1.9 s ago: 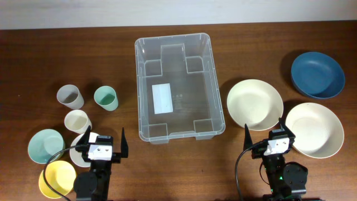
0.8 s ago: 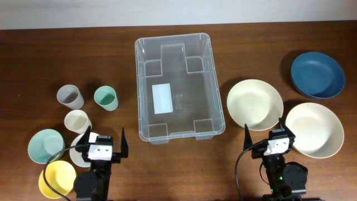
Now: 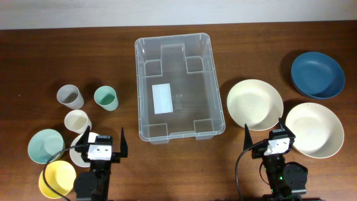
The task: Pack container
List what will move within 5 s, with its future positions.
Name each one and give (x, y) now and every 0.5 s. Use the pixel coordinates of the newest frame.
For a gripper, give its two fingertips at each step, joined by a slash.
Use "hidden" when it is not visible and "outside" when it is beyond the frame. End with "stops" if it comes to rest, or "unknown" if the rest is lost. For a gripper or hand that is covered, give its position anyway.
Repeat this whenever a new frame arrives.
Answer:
cream bowl: (255, 104) (255, 104) (255, 104) (255, 104) (255, 104) (255, 104) (253, 103) (250, 101) (249, 83) (249, 66) (248, 48)
robot's left gripper: (90, 126)/(122, 128) (89, 129)/(120, 130) (84, 120)/(117, 121) (90, 117)/(122, 120) stops
robot's right gripper: (246, 125)/(276, 120) (250, 120)/(279, 118) (251, 90)/(280, 92) (263, 88)/(287, 105) (255, 105)/(275, 124) (254, 116)/(271, 136) (258, 111)/(268, 123) (257, 113)/(267, 125) (261, 118)/(262, 118) (263, 104)/(263, 104) (269, 64)/(269, 64)

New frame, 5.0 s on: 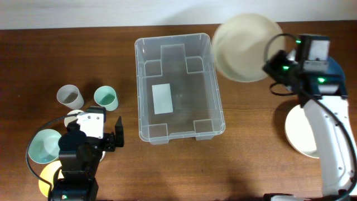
cream bowl: (248, 48) (188, 48) (171, 62) (173, 71) (174, 78) stops
cream bowl: (315, 130) (315, 130) (315, 130) (315, 130) (315, 130) (315, 130) (315, 130) (315, 130) (315, 130) (314, 129) (298, 111)
robot's right gripper: (269, 64)/(269, 64) (216, 53)/(216, 53) (196, 65)/(196, 65) (197, 69)/(198, 70) (196, 69)/(199, 70) (256, 39)/(271, 44) (289, 93)/(311, 106) (279, 109)/(298, 119) (282, 116)/(291, 121) (290, 121)/(290, 121) (273, 106)/(273, 106)

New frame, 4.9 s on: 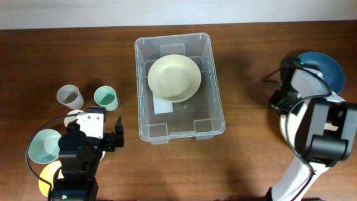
cream bowl: (174, 78) (174, 78) (175, 77) (177, 76) (179, 74) stops
cream bowl: (310, 125) (251, 55) (219, 36) (203, 51) (187, 66) (181, 72) stops
robot's right gripper: (283, 116)/(283, 117) (235, 54)/(235, 54) (168, 76)/(168, 76) (166, 91)/(166, 91) (176, 89)/(178, 81) (174, 92)/(179, 76) (234, 28)/(265, 16) (280, 57)/(307, 59) (279, 68)/(305, 70) (285, 71)/(305, 74) (290, 73)/(301, 75)

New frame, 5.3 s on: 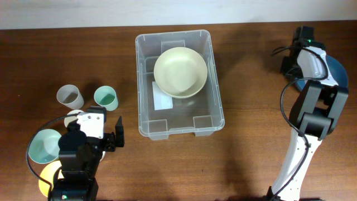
dark blue bowl: (321, 78) (323, 77) (282, 53) (211, 27) (180, 57) (179, 73) stops
robot's left gripper: (88, 116)/(120, 118) (88, 116)/(120, 118) (88, 116)/(120, 118) (88, 116)/(120, 118) (88, 116)/(120, 118) (88, 116)/(120, 118) (88, 116)/(120, 118) (89, 120)/(120, 118) (68, 93)/(102, 85) (89, 88)/(118, 84) (100, 96)/(126, 93)
robot's right gripper: (294, 74)/(297, 75) (296, 77)/(296, 77) (274, 38)/(274, 38) (190, 60)/(190, 60) (172, 82)/(173, 80) (173, 79)/(175, 73) (243, 24)/(277, 26) (292, 58)/(324, 74) (269, 111)/(298, 125) (266, 112)/(295, 125) (266, 112)/(295, 124)

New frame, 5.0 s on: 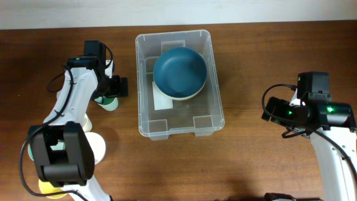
mint green cup: (106, 98) (106, 98) (106, 93) (113, 72) hidden hidden (202, 117) (200, 116) (194, 116) (189, 116) (191, 117)
robot's left gripper: (100, 96)/(126, 93) (112, 100)/(121, 99) (116, 100)/(116, 100) (141, 70)/(142, 70) (198, 96)/(199, 96) (206, 113)/(206, 113) (214, 121)/(214, 121) (210, 120)/(218, 121) (197, 102)/(206, 102) (173, 78)/(185, 77) (169, 102)/(188, 103)

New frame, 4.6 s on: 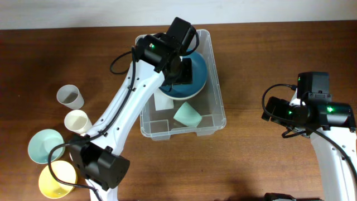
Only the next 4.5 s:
mint green cup: (188, 116) (191, 117) (194, 119) (202, 120) hidden hidden (211, 117) stops
robot's left gripper: (171, 80)/(187, 78) (171, 106)/(189, 108) (186, 114)/(202, 117) (197, 116)/(210, 118) (210, 126)/(223, 131) (204, 122)/(220, 128) (164, 88)/(185, 91) (68, 99)/(97, 87) (79, 126)/(104, 115) (87, 120)/(95, 116)

